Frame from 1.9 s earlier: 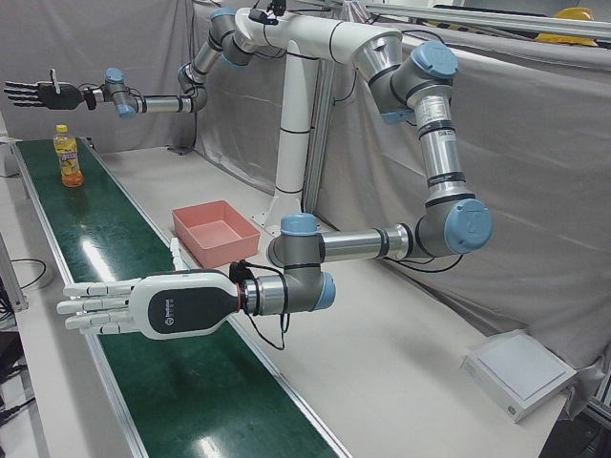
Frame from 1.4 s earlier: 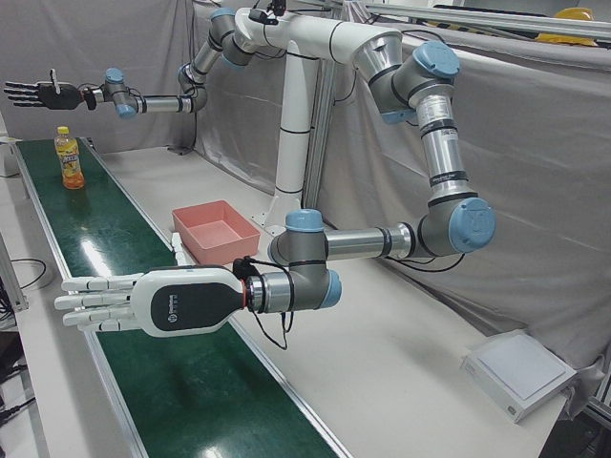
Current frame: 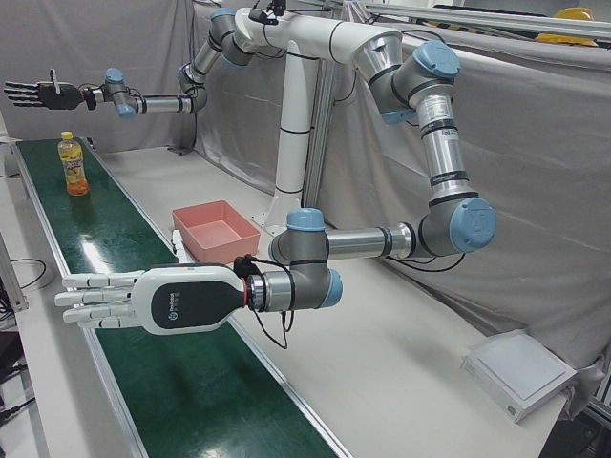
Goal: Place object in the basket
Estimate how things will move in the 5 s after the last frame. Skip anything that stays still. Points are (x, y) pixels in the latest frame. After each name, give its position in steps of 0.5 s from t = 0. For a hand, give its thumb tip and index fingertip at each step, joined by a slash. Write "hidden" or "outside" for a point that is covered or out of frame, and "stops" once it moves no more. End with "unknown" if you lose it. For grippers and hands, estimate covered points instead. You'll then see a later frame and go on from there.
orange drink bottle with yellow cap: (74, 165) (75, 167) (76, 169) (78, 171) (79, 173) (80, 176) (81, 178) (83, 180) (84, 183) (86, 186) (88, 188)

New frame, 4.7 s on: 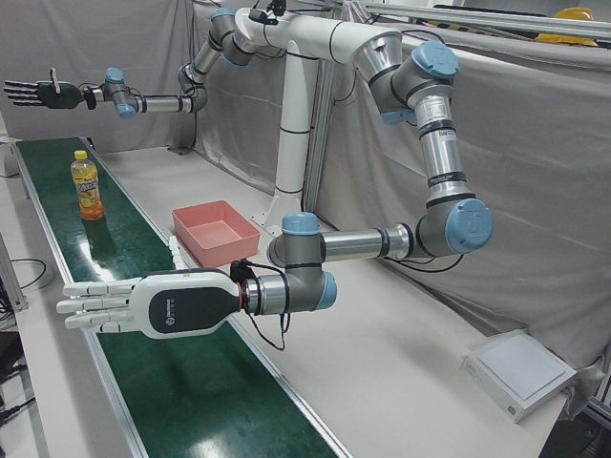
orange drink bottle with yellow cap: (87, 187) (89, 189) (91, 192) (92, 195) (94, 198) (96, 201) (98, 204) (100, 207) (102, 211) (105, 214) (107, 217)
right robot hand: (172, 237)/(63, 290) (174, 238)/(64, 293) (165, 231)/(56, 278) (157, 223)/(48, 264) (151, 218)/(44, 254) (151, 218)/(48, 255) (151, 218)/(52, 256) (150, 220)/(55, 257) (150, 220)/(54, 256) (150, 219)/(55, 254) (151, 219)/(62, 253)

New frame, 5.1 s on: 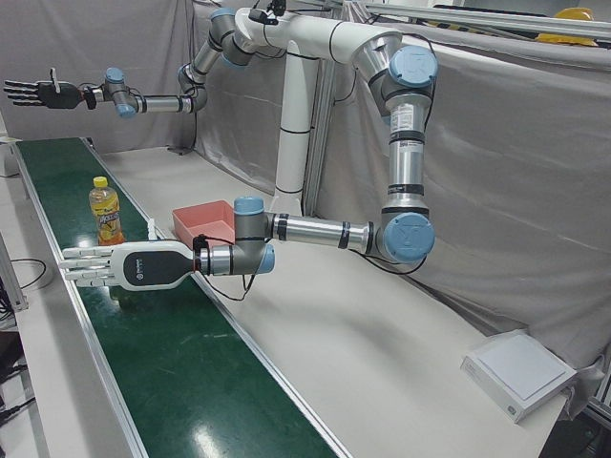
orange drink bottle with yellow cap: (107, 218) (109, 221) (111, 225) (114, 229) (116, 231) (118, 232) (123, 228) (134, 209) (145, 192) (165, 187) (185, 182)
right robot hand: (151, 219)/(63, 253) (139, 206)/(49, 237) (136, 200)/(45, 230) (138, 202)/(50, 231) (138, 205)/(55, 229) (137, 209)/(60, 228) (139, 206)/(70, 221) (147, 191)/(93, 202) (156, 177)/(116, 185) (174, 173)/(139, 180) (192, 169)/(163, 175)

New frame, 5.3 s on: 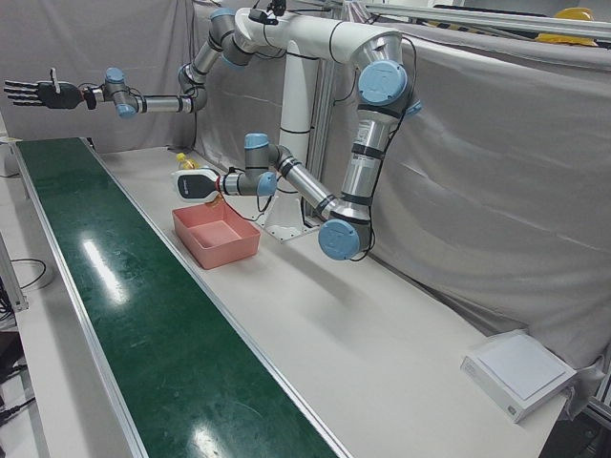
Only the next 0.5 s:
orange drink bottle with yellow cap: (198, 179) (209, 209)
right robot hand: (203, 167)/(177, 173) (210, 161)/(162, 175)

